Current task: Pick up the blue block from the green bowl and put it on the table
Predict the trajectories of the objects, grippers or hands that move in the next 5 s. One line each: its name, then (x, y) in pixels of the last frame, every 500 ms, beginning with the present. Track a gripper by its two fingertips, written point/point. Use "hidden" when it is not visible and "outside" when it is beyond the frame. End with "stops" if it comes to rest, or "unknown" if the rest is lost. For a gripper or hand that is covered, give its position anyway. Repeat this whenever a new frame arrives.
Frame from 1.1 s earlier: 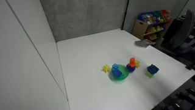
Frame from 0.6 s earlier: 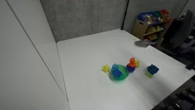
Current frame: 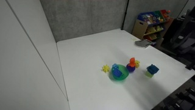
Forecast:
blue block: (117, 73) (117, 73) (117, 73) (117, 73) (117, 73) (117, 73) (117, 73) (117, 73) (118, 73) (118, 68) (119, 59)
gripper: (180, 40)/(177, 43) (166, 41)/(161, 45) (152, 48)/(146, 53) (145, 58)/(138, 63) (138, 63)/(130, 68) (131, 64)/(123, 69) (126, 66)/(118, 71) (124, 69)/(118, 74) (121, 71)/(119, 72) (120, 68)/(119, 68) (120, 58)/(120, 58)

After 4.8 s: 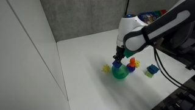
blue block: (117, 64) (123, 52) (132, 45) (143, 47) (152, 53) (157, 59) (160, 66) (163, 69) stops
gripper: (119, 63)/(119, 63) (124, 51)/(123, 51) (134, 43)/(133, 43) (146, 45)/(145, 45) (154, 51)/(153, 51) (159, 58)/(158, 58) (162, 61)/(160, 61) (165, 56)/(157, 58) (164, 50)/(154, 52) (156, 46)/(148, 48) (160, 41)/(152, 43)

